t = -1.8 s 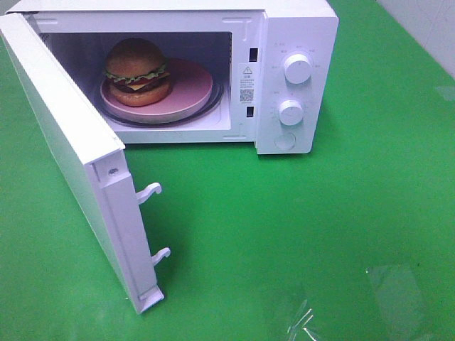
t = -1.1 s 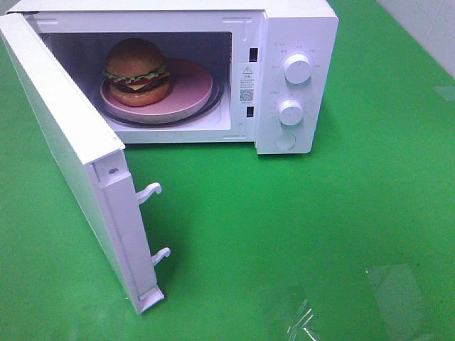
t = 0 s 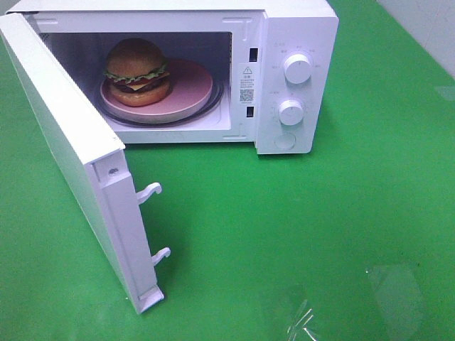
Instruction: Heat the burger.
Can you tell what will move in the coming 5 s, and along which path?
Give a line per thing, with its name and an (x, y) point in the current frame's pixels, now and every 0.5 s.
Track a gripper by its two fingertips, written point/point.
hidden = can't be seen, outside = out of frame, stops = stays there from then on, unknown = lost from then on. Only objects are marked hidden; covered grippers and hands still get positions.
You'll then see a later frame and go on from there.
white microwave door: (81, 153) (81, 153) (81, 153) (81, 153) (82, 153) (86, 151) (134, 114) (141, 90) (142, 86) stops
left gripper: outside outside outside outside outside (52, 134)/(53, 143) (112, 112)/(114, 119) (156, 86)/(159, 92) (200, 74)/(203, 79) (211, 87)/(215, 92) (213, 148)/(224, 155)

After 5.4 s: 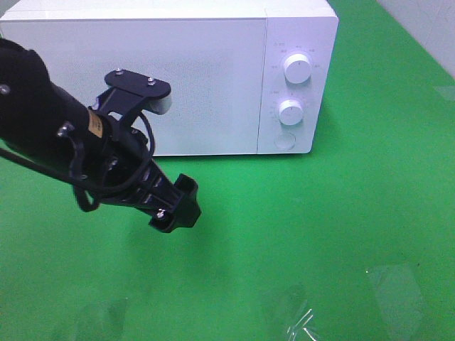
left gripper: (185, 178)/(196, 188) (74, 151)/(85, 198) outside outside outside outside outside outside outside outside outside

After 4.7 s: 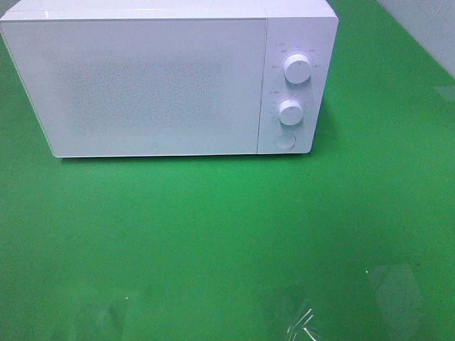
right gripper: outside outside outside (410, 89)/(418, 78) (397, 100)/(415, 94) (340, 125)/(375, 126) (294, 128)/(334, 129) (278, 119)/(318, 120) (269, 112)/(309, 113) (264, 111)/(304, 111) (269, 110)/(307, 110)

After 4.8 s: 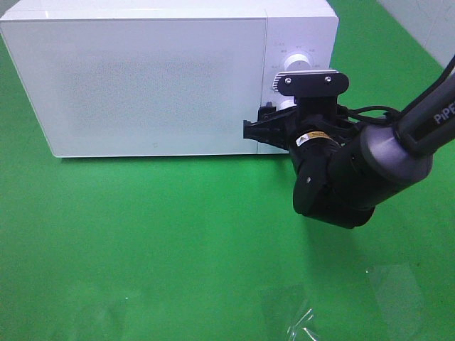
right gripper: (268, 109)/(308, 110) (271, 110)/(306, 111) (278, 112)/(303, 112) (278, 112)/(303, 114) (281, 105)/(301, 119) (287, 102)/(294, 124) (293, 101)/(289, 124) (293, 101)/(289, 124) (290, 101)/(287, 126) (280, 103)/(281, 135) (261, 112)/(280, 136)

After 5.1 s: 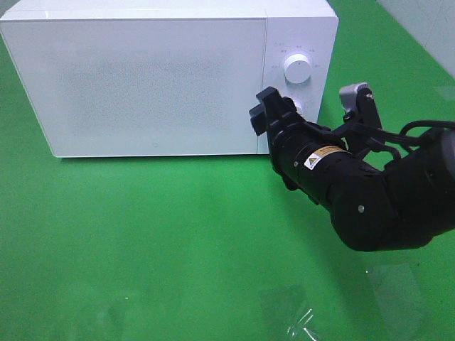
right gripper: (257, 114)/(280, 136) (255, 141)/(272, 115) (295, 162)/(307, 145) (335, 183)/(343, 175) outside outside outside outside outside outside outside

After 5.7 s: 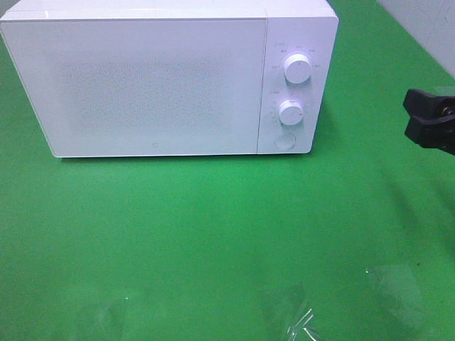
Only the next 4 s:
right gripper: (405, 104)/(410, 93) (365, 136)/(370, 127) (342, 134)/(345, 132) (319, 132)/(319, 137) (306, 134)/(306, 139) (296, 136)/(296, 141) (286, 137)/(286, 143) stops

